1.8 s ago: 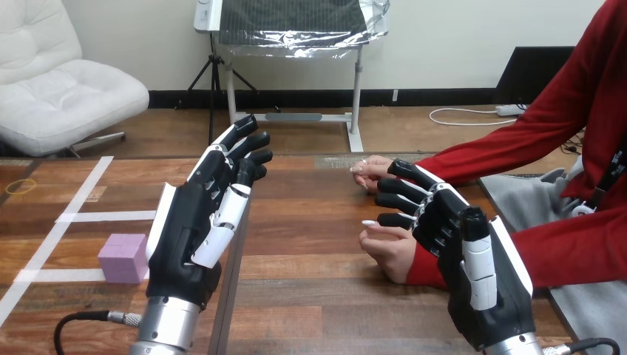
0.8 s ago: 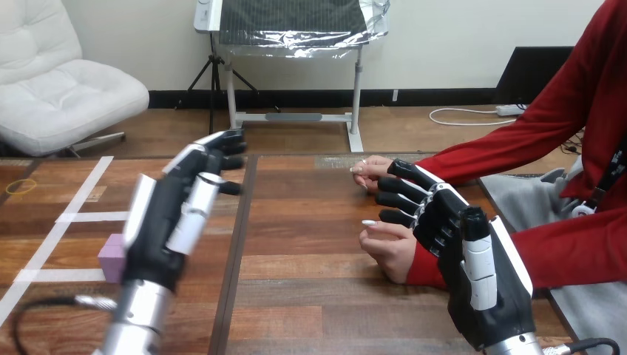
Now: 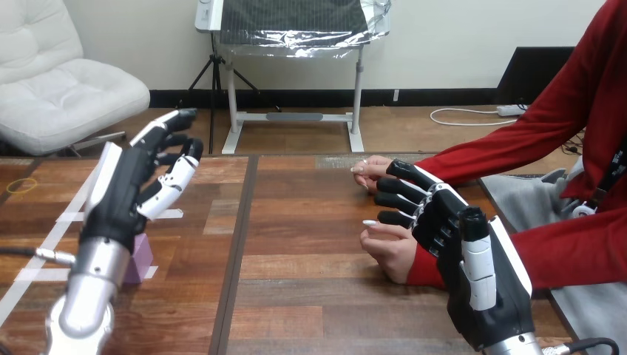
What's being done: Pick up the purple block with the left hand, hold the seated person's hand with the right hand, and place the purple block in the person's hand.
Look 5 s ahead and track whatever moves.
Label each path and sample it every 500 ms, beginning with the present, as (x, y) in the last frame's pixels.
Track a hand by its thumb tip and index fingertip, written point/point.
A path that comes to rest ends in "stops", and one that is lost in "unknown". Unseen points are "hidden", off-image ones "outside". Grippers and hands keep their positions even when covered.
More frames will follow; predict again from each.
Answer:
left robot hand: (197, 141)/(195, 113) (212, 147)/(199, 108) (226, 169)/(207, 122) (219, 204)/(207, 148) (208, 217)/(197, 162) (198, 225)/(186, 171) (187, 233)/(175, 179) (183, 241)/(171, 187) (175, 245)/(163, 192) (168, 239)/(158, 189) (165, 233)/(154, 183)
human hand on the left: (352, 170)/(359, 175) (352, 170)/(359, 175) (351, 170)/(358, 175) (351, 176)/(351, 181) (365, 175)/(361, 182) (381, 171)/(377, 182) (401, 176)/(396, 189) (404, 202)/(398, 215) (391, 204)/(377, 215) (402, 195)/(396, 209) (395, 187)/(389, 201)
human hand on the right: (364, 224)/(363, 238) (364, 224)/(363, 238) (364, 224)/(363, 238) (363, 224)/(362, 238) (365, 224)/(362, 238) (366, 224)/(362, 237) (368, 225)/(361, 236) (369, 235)/(359, 238) (371, 225)/(366, 234) (397, 227)/(396, 238) (400, 233)/(398, 245)

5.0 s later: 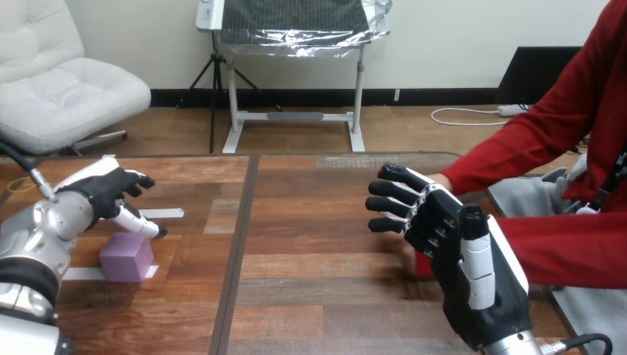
left robot hand: (165, 233)/(154, 183) (164, 235)/(152, 185) (162, 241)/(153, 191) (161, 253)/(154, 203) (161, 261)/(156, 211) (159, 268)/(155, 213) (151, 274)/(149, 214) (140, 279)/(142, 215) (132, 283)/(136, 216) (132, 280)/(136, 215) (137, 273)/(138, 217)
human hand on the left: (395, 187)/(389, 201) (365, 162)/(357, 180) (353, 154)/(352, 173) (350, 161)/(354, 174) (350, 165)/(355, 175) stops
human hand on the right: (400, 233)/(398, 245) (373, 233)/(369, 244) (373, 234)/(373, 246) (370, 234)/(373, 246) stops

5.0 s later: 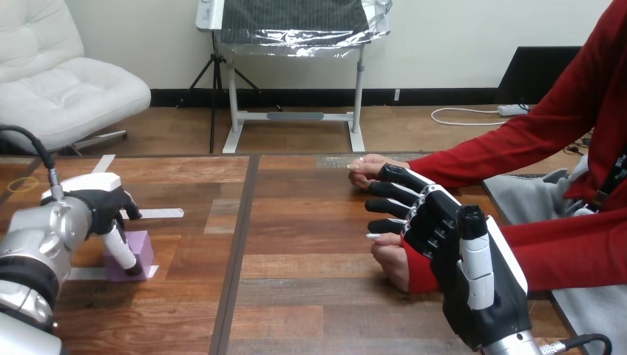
left robot hand: (137, 273)/(138, 217) (141, 274)/(141, 221) (144, 275)/(144, 226) (146, 276)/(146, 228) (147, 278)/(147, 228) (150, 280)/(148, 228) (151, 280)/(151, 227) (152, 279)/(152, 230) (154, 281)/(150, 235) (155, 279)/(148, 236) (155, 271)/(149, 233)

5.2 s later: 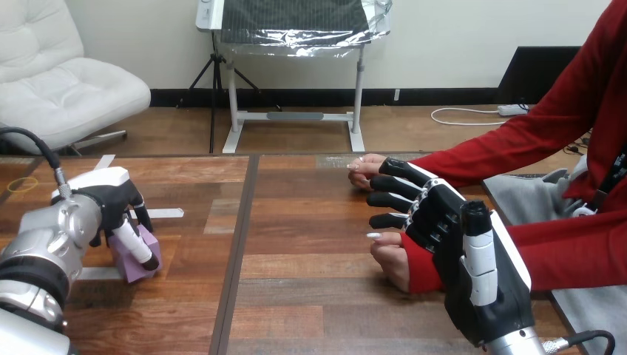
purple block: (134, 252) (135, 251) (137, 244) (151, 228) (179, 211) (189, 199) (198, 188) (208, 177) (213, 176) (217, 185) (219, 191)
left robot hand: (155, 267)/(150, 231) (158, 265)/(150, 229) (160, 257)/(152, 222) (174, 242)/(164, 203) (200, 226)/(190, 184) (211, 212)/(196, 171) (221, 199)/(202, 157) (232, 186)/(209, 143) (238, 184)/(210, 140) (241, 192)/(211, 148) (243, 197)/(212, 155)
right robot hand: (475, 204)/(380, 166) (475, 204)/(380, 166) (475, 204)/(380, 166) (470, 204)/(379, 166) (451, 205)/(381, 173) (445, 199)/(397, 159) (439, 193)/(414, 145) (433, 187)/(430, 131) (439, 195)/(445, 128) (443, 216)/(455, 145) (444, 242)/(454, 173)

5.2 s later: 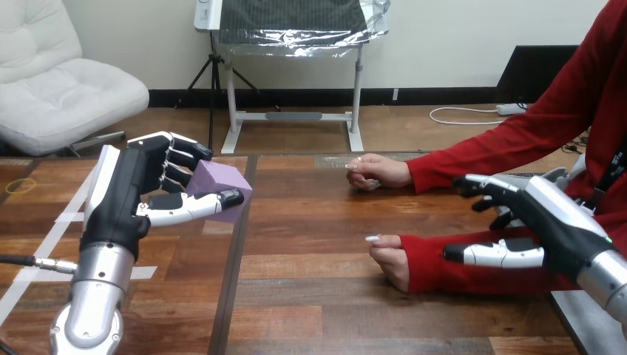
purple block: (219, 191) (222, 188) (226, 189) stops
right robot hand: (445, 252)/(453, 182) (444, 266)/(450, 199) (443, 277)/(445, 207) (442, 289)/(440, 215) (442, 300)/(435, 224) (448, 305)/(437, 229) (454, 309)/(439, 235) (457, 304)/(442, 235) (455, 303)/(447, 236) (451, 299)/(452, 236) (448, 294)/(456, 236)
human hand on the right: (366, 238)/(371, 250) (366, 237)/(371, 250) (367, 240)/(376, 245) (368, 243)/(380, 239) (368, 245)/(384, 233) (366, 246)/(382, 234) (364, 246)/(379, 235) stops

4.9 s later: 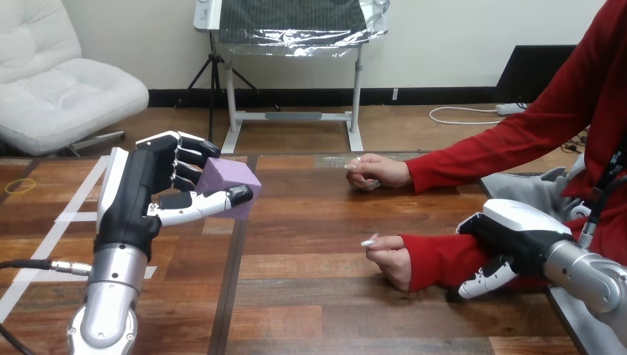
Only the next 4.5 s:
right robot hand: (449, 295)/(456, 236) (446, 290)/(458, 236) (443, 286)/(459, 235) (440, 280)/(460, 232) (438, 276)/(461, 230) (437, 273)/(461, 228) (436, 268)/(461, 223) (435, 261)/(461, 215) (433, 254)/(459, 207) (431, 249)/(458, 204)
human hand on the right: (362, 244)/(376, 235) (362, 242)/(376, 238) (361, 236)/(369, 246) (359, 230)/(367, 242) (362, 226)/(368, 238) (362, 222)/(367, 235) (362, 214)/(360, 231) (362, 200)/(350, 224) (364, 184)/(335, 223) (367, 172)/(327, 227)

